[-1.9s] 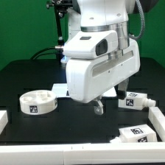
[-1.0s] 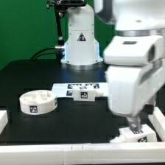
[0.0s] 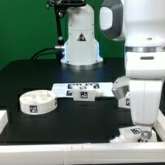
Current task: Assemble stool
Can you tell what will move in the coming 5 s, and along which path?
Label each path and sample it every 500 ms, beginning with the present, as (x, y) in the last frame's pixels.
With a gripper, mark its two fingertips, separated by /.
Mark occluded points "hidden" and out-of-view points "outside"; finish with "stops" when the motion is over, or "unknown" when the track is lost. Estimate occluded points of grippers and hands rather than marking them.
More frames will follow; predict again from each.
white stool leg: (135, 136) (132, 135) (126, 133) (109, 123) (85, 122) (64, 122) (49, 117) (47, 118) stops
gripper: (146, 136)/(148, 123) (142, 140)/(145, 126) (143, 136)/(144, 129) (116, 125)/(123, 118) (98, 126)/(107, 119) (64, 125)/(76, 119) (47, 120)/(60, 116) (44, 121)/(57, 116) (29, 99)/(55, 92) (30, 103)/(55, 96) (19, 101)/(43, 94)

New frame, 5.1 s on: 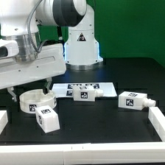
round white stool seat: (38, 101) (38, 101) (38, 101) (38, 101) (64, 83) (89, 102) (99, 110) (117, 126) (131, 133) (136, 133) (138, 133)
gripper: (20, 101)/(43, 94) (11, 100)/(34, 93) (15, 108)/(38, 101) (21, 106)/(32, 103) (44, 89)/(56, 86) (68, 106)/(82, 103) (83, 121)/(97, 119) (93, 130)/(108, 128) (111, 139)/(126, 137) (115, 139)/(130, 137) (107, 126)/(136, 122)

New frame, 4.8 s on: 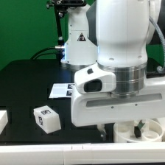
gripper: (111, 138)/(133, 136) (112, 103)/(143, 99) (116, 103)/(145, 98) (125, 96)/(149, 89) (127, 96)/(148, 89) (128, 95)/(147, 88) (130, 98)/(145, 90) (136, 108)/(143, 98) (138, 106)/(142, 101) (139, 102)/(137, 97) (141, 102)/(135, 97)

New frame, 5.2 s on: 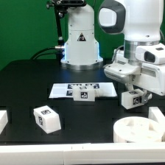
gripper: (141, 102)/(133, 98) (142, 101)/(131, 98) (145, 102)/(126, 98) (144, 93)/(127, 86) (140, 94)/(132, 87) (133, 93)/(141, 86) (127, 91)/(145, 86) (130, 89)/(155, 88) (122, 90)/(147, 92) (120, 92)/(144, 95) (120, 91)/(142, 95)

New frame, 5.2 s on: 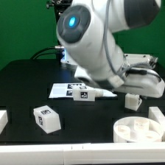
white stool leg: (134, 99) (134, 99) (134, 97) (134, 94) (132, 83) (128, 80) (128, 81) (140, 87) (148, 92) (149, 96) (153, 101)
gripper: (119, 92)/(142, 96) (120, 98)/(143, 100) (123, 99)/(143, 103) (126, 95)/(137, 97) (124, 85)/(136, 85) (116, 71)/(132, 68) (115, 81)/(131, 78) (129, 84)/(146, 82) (139, 84)/(156, 82) (140, 85)/(156, 84) (148, 92)/(162, 91)

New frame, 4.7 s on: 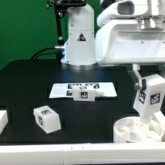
white stool leg: (150, 98) (155, 103) (157, 107) (156, 112) (156, 118) (158, 119) stops
gripper: (145, 90)/(159, 89) (148, 92)/(163, 91) (154, 99)/outside (150, 103)/(164, 102) (151, 110)/(164, 109) (149, 111)/outside (147, 103)/outside (149, 99)/outside (154, 103)/outside (162, 105)/outside outside/(160, 99)

